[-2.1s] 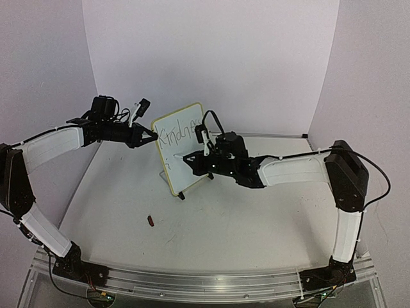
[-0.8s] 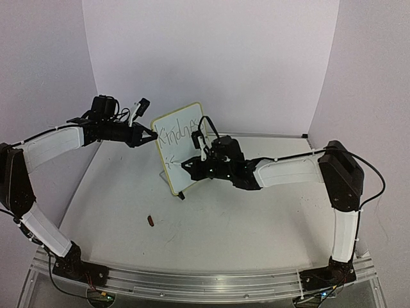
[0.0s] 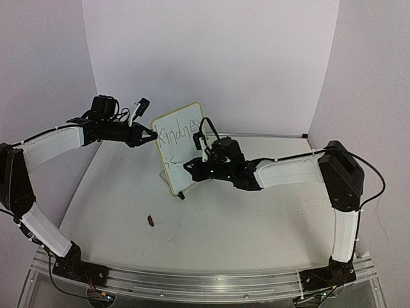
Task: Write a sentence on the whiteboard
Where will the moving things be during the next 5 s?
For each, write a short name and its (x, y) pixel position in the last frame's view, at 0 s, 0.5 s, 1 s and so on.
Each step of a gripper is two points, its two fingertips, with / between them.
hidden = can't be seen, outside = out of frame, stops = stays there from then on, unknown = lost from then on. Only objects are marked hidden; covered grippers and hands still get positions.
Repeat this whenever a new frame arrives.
white marker pen: (186, 166) (185, 169) (190, 165) (198, 161) (202, 160) (197, 160) (197, 158) stops
right gripper: (183, 167)/(183, 164) (183, 171)/(183, 167) (188, 166)/(189, 163) (197, 163)/(198, 160) (201, 162)/(201, 158) (196, 162)/(196, 158) (195, 159)/(196, 157) stops

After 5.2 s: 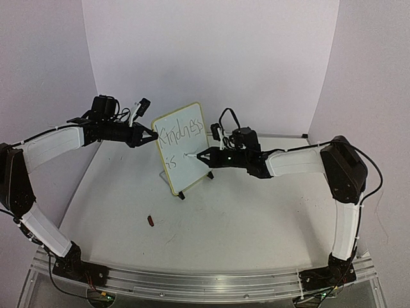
white marker pen: (198, 156) (198, 154) (200, 155) (202, 154) (207, 150) stops
right gripper: (197, 157)/(197, 155) (197, 156)/(197, 153) (198, 156)/(198, 153) (200, 156)/(201, 153) (205, 151)/(206, 148) stops

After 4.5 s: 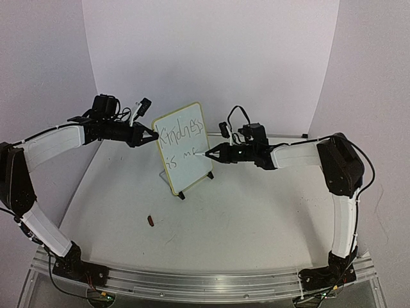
white marker pen: (206, 154) (207, 152) (207, 150) (207, 150) (209, 152) (209, 152) (212, 147) (213, 146) (212, 149) stops
right gripper: (205, 155)/(205, 153) (205, 153)/(205, 151) (205, 151)/(205, 148) (206, 151)/(206, 148) (207, 153)/(207, 151) (208, 153)/(208, 151) (211, 149)/(211, 146) (212, 148)/(212, 145) (211, 150)/(211, 148) stops

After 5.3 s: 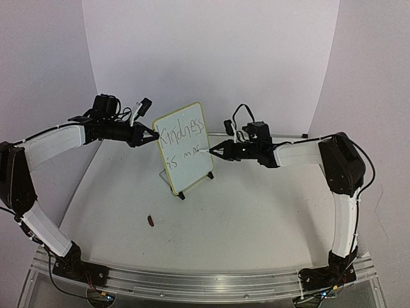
white marker pen: (210, 151) (211, 150) (211, 147) (213, 152) (213, 154) (213, 156) (212, 156) (214, 148) (214, 142) (213, 144) (213, 146)
right gripper: (209, 152)/(209, 150) (209, 151)/(209, 148) (210, 148)/(210, 146) (211, 153)/(212, 151) (211, 155)/(212, 153) (211, 158)/(211, 155) (211, 157)/(211, 154) (212, 149)/(213, 147) (213, 143)/(214, 141) (212, 145)/(212, 143) (211, 147)/(211, 145)

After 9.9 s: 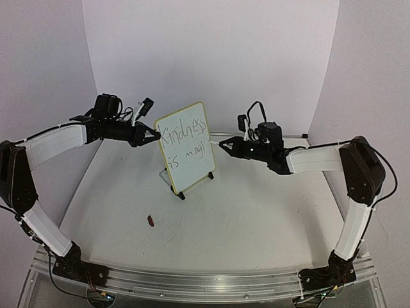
white marker pen: (220, 144) (218, 144) (217, 145) (219, 147) (221, 149) (222, 151) (222, 152) (221, 153) (221, 153) (220, 154) (229, 145)
right gripper: (218, 145)/(219, 142) (217, 146)/(217, 142) (215, 146)/(216, 144) (217, 148)/(218, 146) (219, 151)/(219, 148) (220, 153)/(221, 150) (220, 153)/(220, 151) (219, 154)/(219, 151) (218, 154)/(219, 152) (218, 155)/(219, 152) (226, 146)/(227, 143)

